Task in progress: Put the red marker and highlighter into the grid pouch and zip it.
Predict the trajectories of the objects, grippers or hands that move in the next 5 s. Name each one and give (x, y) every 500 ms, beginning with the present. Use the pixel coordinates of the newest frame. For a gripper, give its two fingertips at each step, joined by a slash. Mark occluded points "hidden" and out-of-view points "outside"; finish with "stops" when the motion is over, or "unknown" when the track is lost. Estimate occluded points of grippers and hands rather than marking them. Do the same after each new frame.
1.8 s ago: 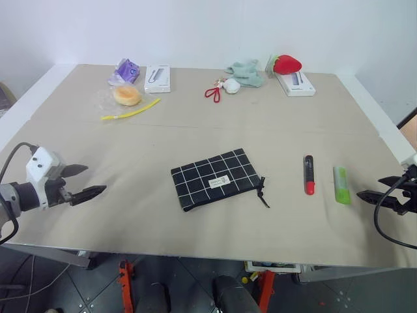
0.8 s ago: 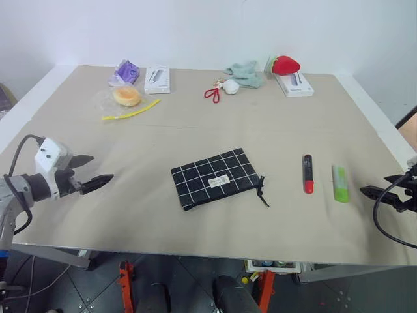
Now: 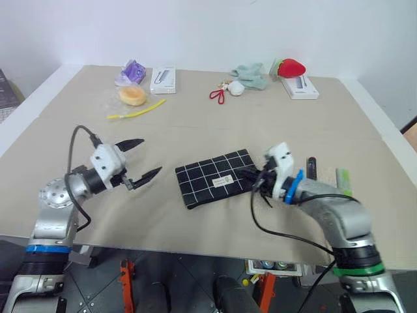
black grid pouch: (219, 179) (220, 180) (220, 181) (220, 177) (222, 174) (222, 173) (223, 174) (224, 177) (224, 179) (225, 181) (229, 175)
red and black marker: (312, 176) (312, 178) (312, 179) (314, 180) (319, 182) stops
green highlighter: (344, 187) (344, 189) (343, 190) (346, 190) (351, 193) stops
left gripper: (145, 140)/(162, 167) (177, 159)/(186, 186) (207, 173)/(207, 199) (210, 183)/(210, 188) (214, 182)/(214, 186) (214, 181)/(214, 186) (216, 180)/(216, 185) (221, 181)/(221, 186) stops
right gripper: (237, 172)/(239, 169) (235, 177)/(239, 173) (235, 181)/(238, 177) (235, 182)/(239, 178) (249, 166)/(263, 161) (255, 183)/(266, 177) (244, 195)/(249, 190) (232, 202)/(235, 198) (229, 204)/(232, 200) (227, 206)/(231, 202) (237, 200)/(245, 193)

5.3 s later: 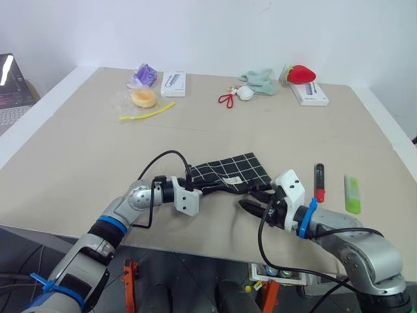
red and black marker: (320, 183) (320, 183) (320, 183) (321, 184) (320, 183) (316, 181) (312, 179) (294, 164) (289, 196) (274, 187) (243, 176)
left gripper: (222, 182)/(223, 186) (222, 182)/(223, 186) (223, 182)/(223, 186) (223, 181)/(224, 186) (223, 181)/(224, 186) (223, 181)/(224, 185) (223, 180)/(224, 185) (223, 180)/(224, 184) (223, 179)/(224, 184) (225, 179)/(226, 183) (234, 176)/(234, 180)
right gripper: (238, 202)/(249, 192) (238, 196)/(257, 183) (231, 200)/(243, 191) (226, 201)/(231, 195) (239, 202)/(244, 197) (266, 196)/(274, 192) (294, 190)/(305, 187) (294, 177)/(304, 170) (294, 205)/(300, 194) (278, 193)/(283, 183) (250, 182)/(254, 170)

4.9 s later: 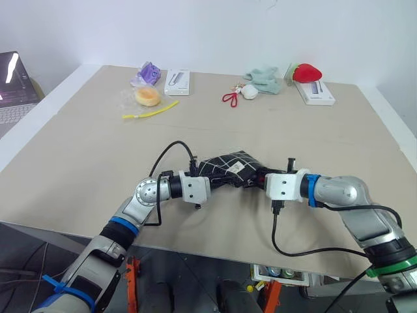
black grid pouch: (231, 170) (232, 173) (235, 171) (238, 171) (243, 170) (247, 169) (252, 167) (253, 166) (253, 166) (251, 168) (246, 168)
red and black marker: (244, 175) (242, 179) hidden hidden hidden hidden (258, 167) (259, 166) hidden hidden hidden
green highlighter: hidden hidden hidden hidden hidden hidden (355, 194) (339, 158) (299, 173) (279, 171) (263, 168)
left gripper: (233, 175)/(234, 180) (235, 178)/(236, 183) (235, 176)/(236, 181) (235, 175)/(236, 180) (235, 172)/(236, 176) (237, 167)/(238, 171) (238, 162)/(239, 166) (238, 161)/(240, 165) (238, 161)/(240, 165) (239, 164)/(240, 168) (238, 166)/(239, 170)
right gripper: (250, 181)/(255, 170) (250, 186)/(252, 171) (249, 181)/(252, 169) (254, 178)/(257, 166) (275, 182)/(283, 172) (304, 189)/(320, 184) (333, 196)/(357, 195) (329, 167)/(348, 161) (300, 184)/(306, 169) (270, 177)/(274, 162) (254, 175)/(257, 160)

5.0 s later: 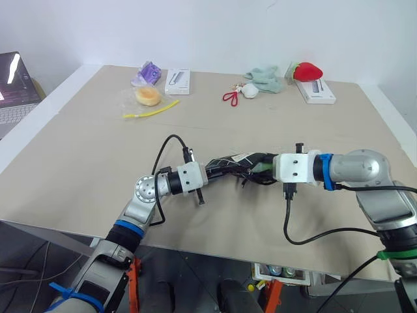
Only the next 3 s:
black grid pouch: (246, 168) (253, 164) (256, 164) (258, 164) (261, 164) (262, 165) (249, 181)
left gripper: (238, 166)/(239, 170) (241, 165)/(242, 169) (242, 165)/(243, 169) (242, 165)/(243, 169) (242, 165)/(244, 169) (242, 165)/(244, 169) (230, 168)/(238, 197)
right gripper: (254, 175)/(257, 160) (264, 179)/(270, 145) (279, 171)/(283, 148) (294, 162)/(296, 150) (309, 153)/(309, 151) (316, 155)/(317, 153) (304, 156)/(319, 137)

